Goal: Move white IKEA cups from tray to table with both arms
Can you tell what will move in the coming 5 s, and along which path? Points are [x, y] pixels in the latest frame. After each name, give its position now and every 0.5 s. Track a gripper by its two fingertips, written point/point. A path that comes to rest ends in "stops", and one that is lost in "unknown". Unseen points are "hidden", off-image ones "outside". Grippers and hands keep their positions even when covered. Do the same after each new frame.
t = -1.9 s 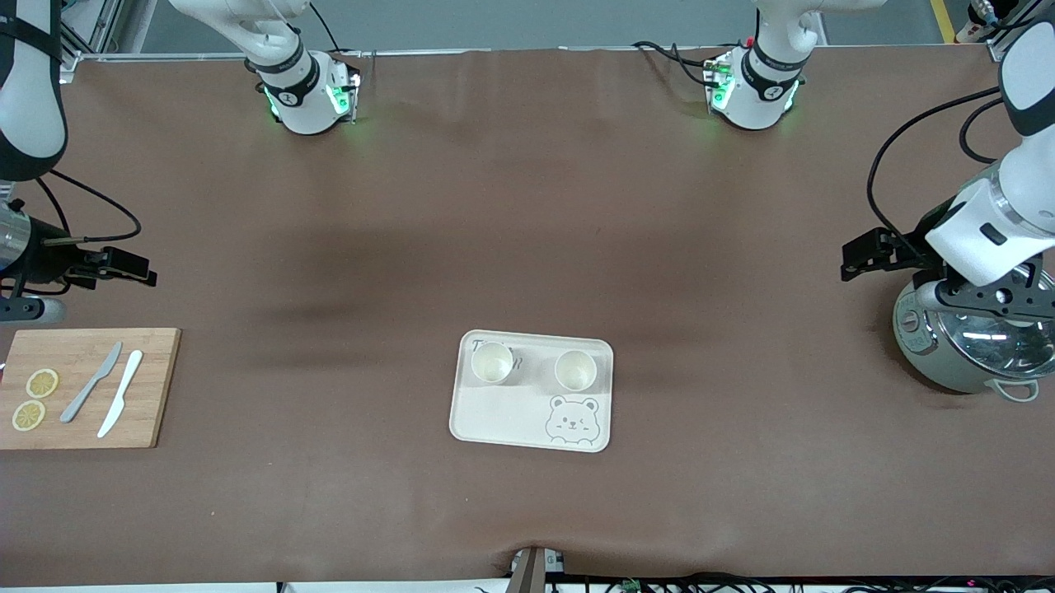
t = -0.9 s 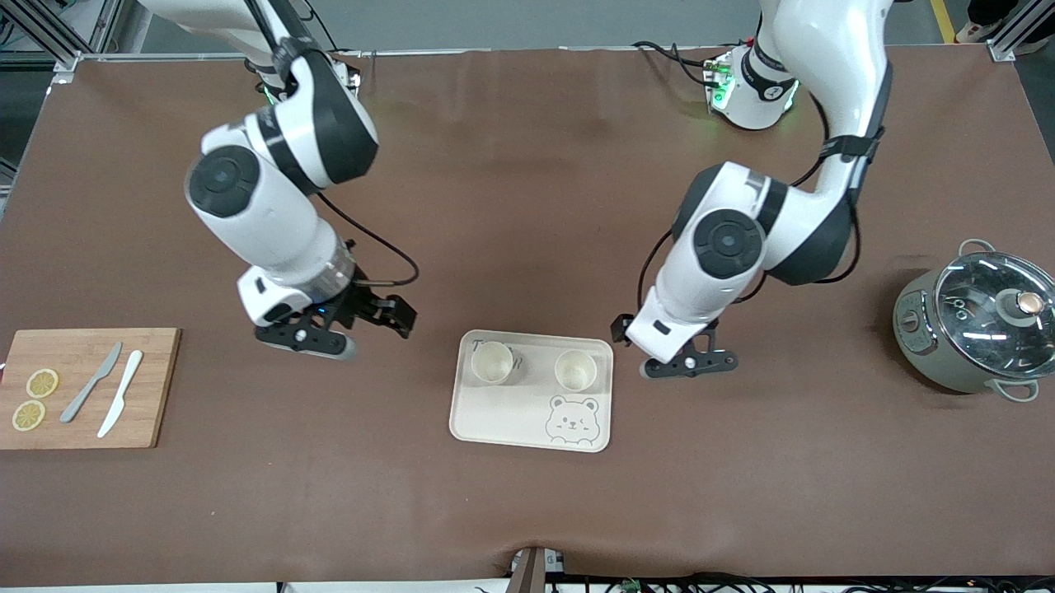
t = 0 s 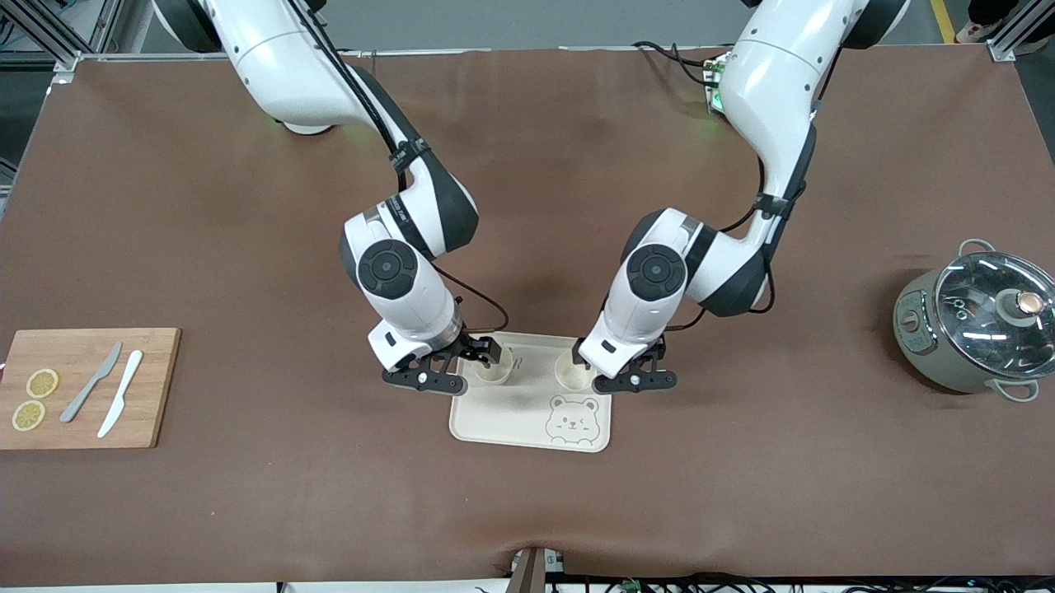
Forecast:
white cup: [493, 362] [493, 362] [493, 362] [493, 362] [493, 362] [492, 363] [491, 364] [459, 363] [349, 364] [249, 377] [248, 394]
white cup: [575, 369] [575, 369] [575, 369] [575, 369] [577, 366] [596, 363] [629, 356] [665, 345] [708, 336] [736, 338] [741, 346]
robot's left gripper: [588, 365]/[635, 362] [579, 358]/[625, 356] [579, 360]/[624, 358] [583, 364]/[617, 362] [595, 366]/[600, 365] [605, 363]/[610, 363] [645, 353]/[650, 352] [679, 342]/[683, 342] [725, 339]/[730, 339] [748, 344]/[752, 345] [760, 356]/[764, 357]
robot's right gripper: [439, 356]/[486, 362] [443, 355]/[489, 361] [451, 350]/[496, 355] [451, 354]/[495, 360] [452, 358]/[496, 363] [461, 362]/[489, 365] [476, 365]/[477, 365] [466, 367]/[468, 367] [306, 366]/[308, 366] [231, 383]/[232, 383] [237, 405]/[239, 404]

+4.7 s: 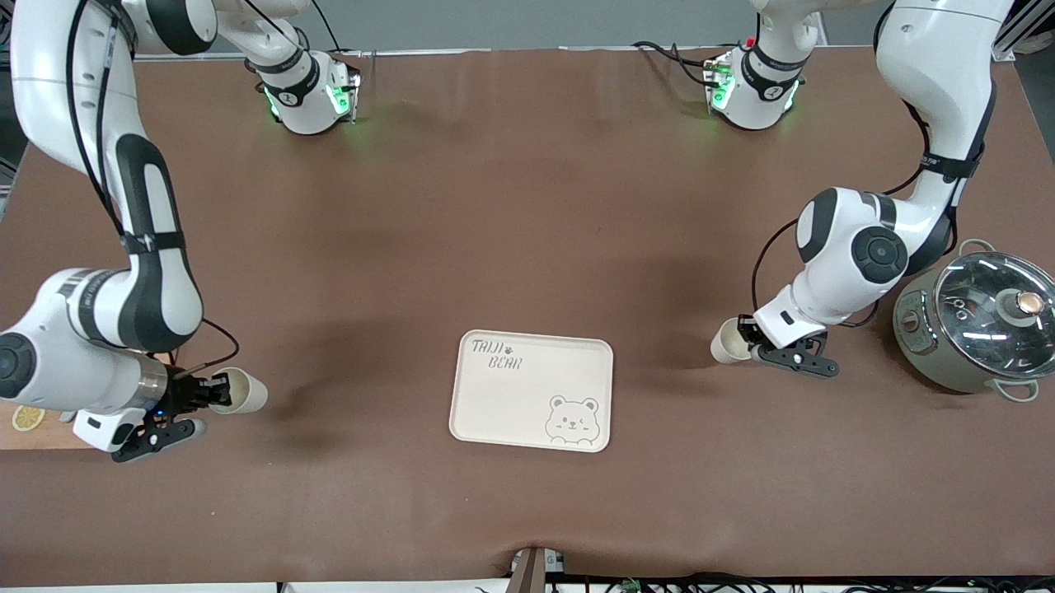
white cup: [239, 390] [256, 397] stops
robot's left gripper: [751, 347]/[755, 348] [759, 359]/[763, 360] [756, 358]/[760, 360] [739, 354]/[772, 364] [734, 352]/[779, 364] [732, 352]/[776, 364] [740, 353]/[786, 364] [783, 359]/[837, 369] [801, 354]/[857, 355] [819, 320]/[880, 321] [870, 262]/[938, 261]
robot's right gripper: [225, 401]/[227, 400] [244, 407]/[245, 407] [248, 408]/[250, 407] [248, 410]/[255, 407] [218, 419]/[256, 403] [155, 386]/[204, 366] [69, 309]/[129, 292] [77, 239]/[134, 230] [22, 182]/[91, 181] [17, 232]/[92, 232] [24, 226]/[97, 227]

